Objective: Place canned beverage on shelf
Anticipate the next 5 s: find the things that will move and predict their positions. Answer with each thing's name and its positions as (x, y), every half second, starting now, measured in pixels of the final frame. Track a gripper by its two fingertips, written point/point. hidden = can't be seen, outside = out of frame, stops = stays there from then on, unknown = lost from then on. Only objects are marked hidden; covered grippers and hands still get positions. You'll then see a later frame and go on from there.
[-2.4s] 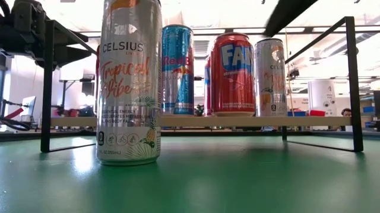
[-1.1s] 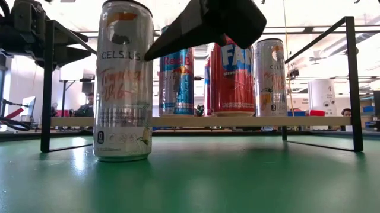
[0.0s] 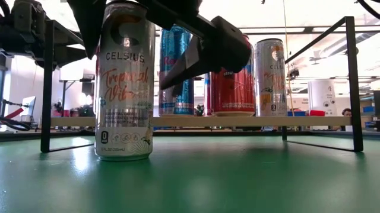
silver Celsius Tropical Vibe can: (125, 80) (181, 75) (237, 69) (287, 64) (329, 61) (330, 73) (328, 75) (330, 76) (333, 77) stops
right gripper: (90, 58)/(161, 88) (140, 51)/(215, 72) (191, 44)/(270, 57) (239, 41)/(319, 47) (285, 44)/(359, 45) (289, 56)/(357, 60) (287, 59)/(354, 62) (286, 60)/(358, 64) (287, 62)/(363, 67) outside outside

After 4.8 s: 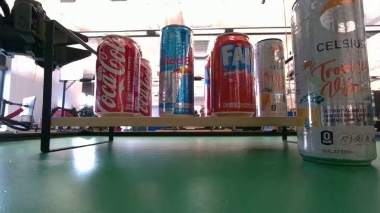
silver Celsius Tropical Vibe can: (333, 76) (333, 76) (333, 76) (333, 68) (332, 40) (300, 45) (293, 52) (295, 60) (293, 63) (289, 64) (287, 64)
right gripper: outside outside (286, 43)/(355, 39) (290, 35)/(359, 31) (291, 12)/(356, 8) (271, 20)/(322, 17) (268, 31)/(310, 27) (271, 41)/(311, 36) (269, 45)/(308, 41) (266, 45)/(305, 42) (264, 45)/(305, 44)

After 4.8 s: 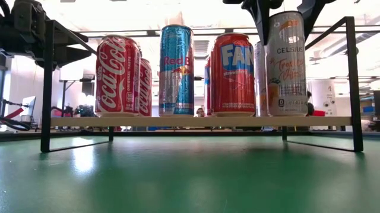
right gripper: (264, 46)/(303, 43) (264, 45)/(308, 45) (268, 17)/(318, 24) (290, 4)/(316, 16) (309, 0)/(312, 20) (304, 8)/(306, 41) (302, 24)/(301, 53) (303, 34)/(302, 58) (305, 44)/(303, 63) (306, 44)/(303, 61) (307, 36)/(302, 54)

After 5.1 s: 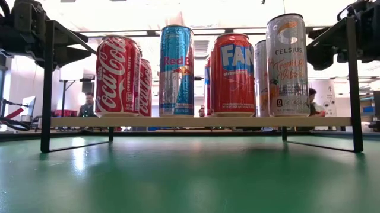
right gripper: (308, 34)/(302, 52) (305, 39)/(302, 58) (303, 44)/(302, 65) stops

